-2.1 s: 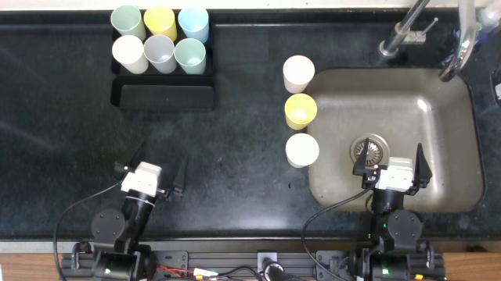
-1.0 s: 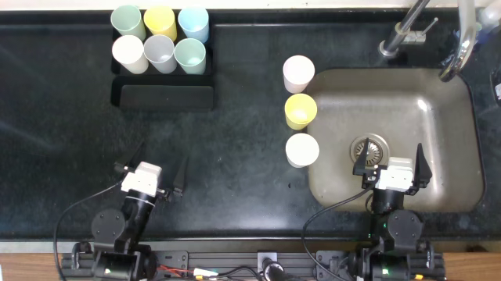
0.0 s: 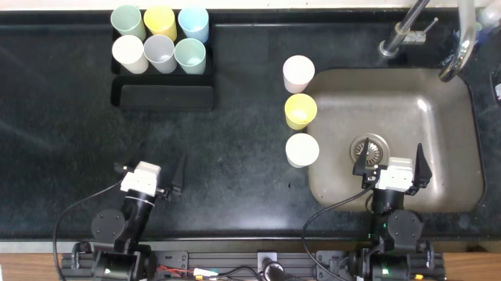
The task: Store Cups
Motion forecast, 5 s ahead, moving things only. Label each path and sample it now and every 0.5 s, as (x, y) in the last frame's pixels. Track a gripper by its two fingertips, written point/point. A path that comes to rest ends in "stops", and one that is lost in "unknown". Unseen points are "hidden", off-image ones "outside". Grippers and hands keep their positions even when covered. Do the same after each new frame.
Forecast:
pink cup: (298, 74) (298, 74) (298, 74) (298, 74) (298, 74) (298, 74) (297, 74) (276, 68) (214, 42) (180, 58) (147, 75)
left gripper: (143, 140)/(186, 153) (125, 76)/(176, 87) (200, 71)/(245, 85) (247, 68)/(288, 84) (252, 68)/(292, 82) (258, 67)/(295, 80) (259, 69)/(289, 77) (259, 68)/(263, 69) (191, 48)/(196, 50) (159, 66)/(164, 67) (128, 84)/(132, 84)

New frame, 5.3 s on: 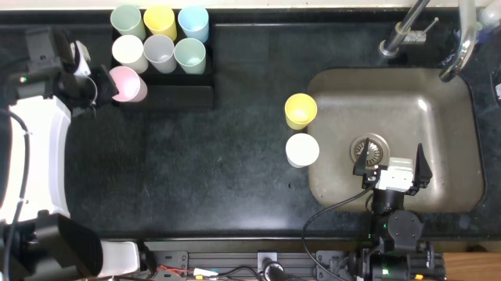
left gripper: (109, 95)/(114, 94) (108, 95)/(113, 93) (105, 95)/(110, 94) (101, 95)/(106, 94) (105, 94)/(110, 92) (108, 95)/(112, 93) (96, 98)/(118, 89) (88, 90)/(129, 76) (244, 125)/(282, 148) (259, 125)/(296, 134) (267, 117)/(305, 116)

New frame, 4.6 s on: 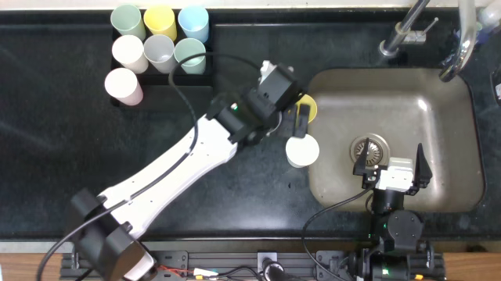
yellow cup: (301, 111) (301, 111) (301, 111) (301, 111) (295, 111) (254, 103) (204, 92) (155, 81) stops
left gripper: (262, 125)/(299, 131) (268, 115)/(307, 112) (266, 117)/(304, 114) (278, 116)/(293, 115) (282, 117)/(287, 116) (242, 109)/(246, 108) (192, 99)/(196, 97) (142, 89)/(146, 86) stops

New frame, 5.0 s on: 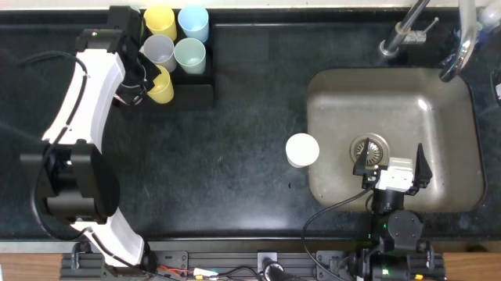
left gripper: (145, 91)/(149, 88) (129, 102)/(155, 83) (120, 117)/(159, 86) (81, 139)/(130, 116) (79, 148)/(129, 134) (103, 147)/(149, 137) (107, 146)/(152, 139) stops
right gripper: (368, 138)/(420, 143) (368, 138)/(420, 143) (368, 138)/(420, 143) (368, 138)/(420, 143) (368, 138)/(420, 143) (368, 138)/(420, 143) (368, 138)/(420, 143) (368, 139)/(422, 140) (367, 142)/(427, 137) (367, 144)/(432, 133) (332, 145)/(383, 126)

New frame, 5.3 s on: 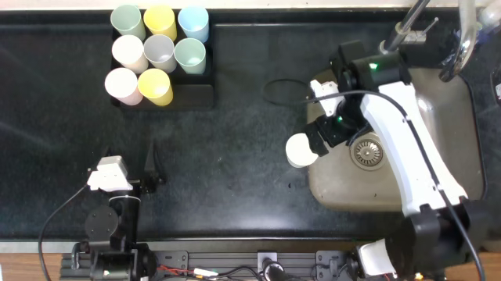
white cup: (302, 150) (302, 150) (303, 149) (304, 147) (297, 131) (240, 92) (196, 66) (196, 76) (197, 80) (200, 87) (199, 87)
right gripper: (312, 146)/(354, 122) (304, 145)/(342, 120) (302, 144)/(331, 122) (307, 142)/(320, 131) (303, 126)/(307, 122) (248, 87)/(252, 84) (206, 65)/(210, 62) (206, 75)/(210, 72) (206, 79)/(210, 76) (207, 84)/(211, 81) (207, 84)/(211, 81)

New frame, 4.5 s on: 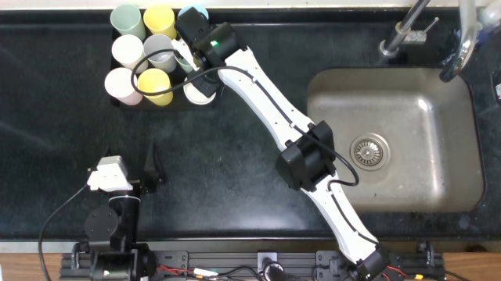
right gripper: (207, 84)/(211, 81) (207, 84)/(211, 81) (208, 86)/(212, 83) (209, 86)/(214, 83) (205, 90)/(224, 75) (203, 77)/(234, 55) (251, 40)/(294, 25) (304, 51)/(358, 46) (332, 98)/(392, 100) (339, 137)/(396, 139) (346, 177)/(399, 178)

